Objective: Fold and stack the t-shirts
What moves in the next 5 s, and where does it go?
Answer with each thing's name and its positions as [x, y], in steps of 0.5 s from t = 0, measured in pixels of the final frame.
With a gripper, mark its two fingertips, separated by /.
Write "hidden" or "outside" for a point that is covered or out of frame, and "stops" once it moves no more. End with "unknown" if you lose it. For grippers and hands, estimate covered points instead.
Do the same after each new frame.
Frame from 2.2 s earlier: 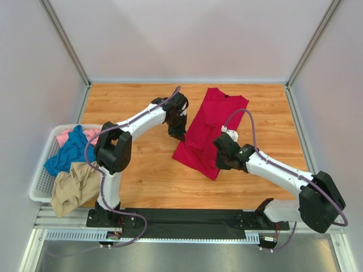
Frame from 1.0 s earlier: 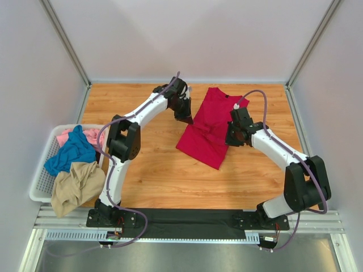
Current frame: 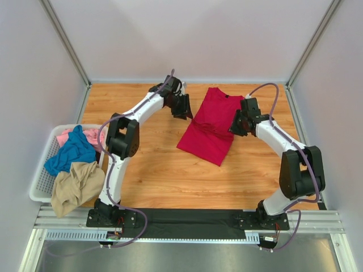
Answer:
red t-shirt: [213, 126] [214, 126] [215, 126] [215, 126] [214, 127] [214, 127] [204, 136] [203, 139] [202, 141] stops
robot's left gripper: [187, 119]/[193, 117] [172, 146]/[178, 145] [176, 148]/[181, 148] [172, 148]/[178, 147] [175, 145]/[180, 144] [178, 147]/[178, 147] [174, 166]/[174, 166] [166, 170]/[168, 170] [181, 159]/[181, 158] [186, 146]/[187, 146] [175, 136]/[176, 136]
robot's right gripper: [229, 131]/[232, 132] [226, 151]/[232, 153] [217, 161]/[224, 163] [219, 164]/[222, 165] [219, 164]/[222, 165] [220, 165]/[220, 165] [225, 173]/[225, 173] [228, 181]/[230, 182] [221, 161]/[221, 161] [207, 154]/[207, 154] [198, 155]/[198, 155]

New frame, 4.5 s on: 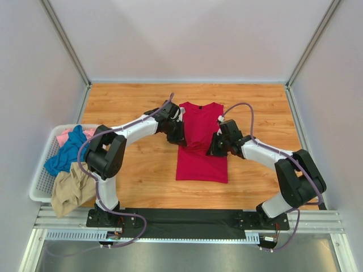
robot's left gripper: [186, 145]/[186, 145] [175, 135]/[175, 135] [176, 155]/[177, 155] [184, 152]/[185, 152] [185, 147]/[186, 147] [183, 143]/[183, 143] [182, 143]/[183, 142] [177, 137]/[182, 137] [179, 148]/[181, 148] [179, 147]/[179, 147] [166, 148]/[172, 148]
robot's right gripper: [206, 154]/[207, 154] [198, 155]/[198, 155] [194, 146]/[194, 146] [194, 144]/[194, 144] [197, 142]/[198, 142] [216, 145]/[218, 145] [215, 146]/[218, 146] [222, 139]/[227, 140] [223, 145]/[227, 146] [224, 145]/[224, 145] [223, 152]/[233, 156]

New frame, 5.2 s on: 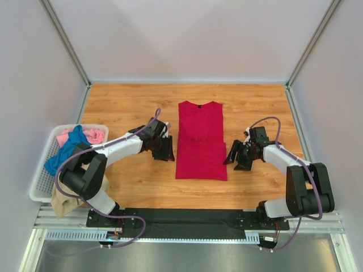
red t-shirt: [201, 142] [201, 142] [201, 142] [199, 143] [199, 143] [199, 143] [199, 143] [199, 143] [200, 144] [199, 139] [198, 133]
robot's left gripper: [168, 160]/[174, 160] [174, 173]/[180, 172] [179, 175]/[179, 175] [172, 175]/[174, 175] [173, 177]/[177, 176] [174, 177]/[177, 177] [173, 179]/[176, 178] [173, 180]/[173, 180] [172, 177]/[172, 177] [171, 168]/[171, 168] [169, 140]/[169, 140]
robot's right gripper: [224, 163]/[233, 168] [220, 172]/[227, 176] [225, 178]/[225, 178] [223, 177]/[226, 179] [221, 177]/[226, 180] [220, 177]/[225, 181] [218, 180]/[224, 183] [221, 181]/[222, 182] [225, 182]/[225, 182] [226, 168]/[226, 168] [224, 144]/[224, 144]

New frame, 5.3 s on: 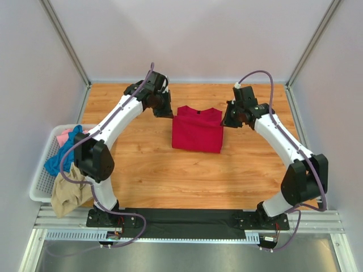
red t-shirt: [197, 130] [198, 125] [198, 120] stops
robot's left gripper: [173, 117]/[173, 117] [179, 104]/[179, 104] [183, 95]/[183, 95] [172, 99]/[175, 98] [176, 127]/[179, 126] [177, 130]/[177, 130] [179, 111]/[182, 110] [185, 108]/[188, 107] [182, 105]/[185, 104] [172, 101]/[175, 100] [170, 109]/[174, 109]
robot's right gripper: [222, 124]/[222, 124] [221, 112]/[221, 112] [220, 105]/[220, 105] [221, 107]/[228, 110] [218, 129]/[225, 131] [217, 130]/[218, 130] [219, 130]/[223, 131] [217, 117]/[220, 118] [214, 103]/[215, 104] [218, 100]/[221, 104] [219, 109]/[234, 115]

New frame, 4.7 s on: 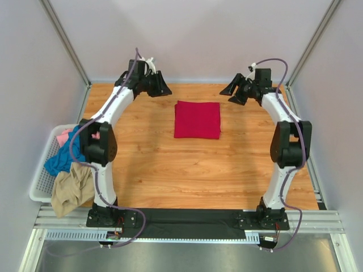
red t-shirt: [197, 120] [197, 120] [197, 120] [197, 120] [198, 120] [221, 114] [242, 108] [257, 104] [260, 104] [263, 103] [264, 103]
robot's left gripper: [168, 94]/[172, 93] [166, 127]/[178, 128] [152, 137]/[168, 141] [150, 135]/[165, 140] [150, 136]/[165, 141] [151, 136]/[166, 141] [151, 136]/[166, 141] [151, 136]/[166, 142] [151, 136]/[166, 142] [151, 136]/[166, 141] [147, 133]/[162, 140]
robot's right gripper: [221, 93]/[229, 100] [219, 124]/[236, 129] [215, 126]/[230, 129] [216, 121]/[223, 122] [219, 120]/[219, 120] [241, 110]/[241, 110] [271, 105]/[271, 105] [278, 105]/[278, 105] [284, 103]/[284, 103] [282, 101]/[291, 105] [279, 87]/[297, 96]

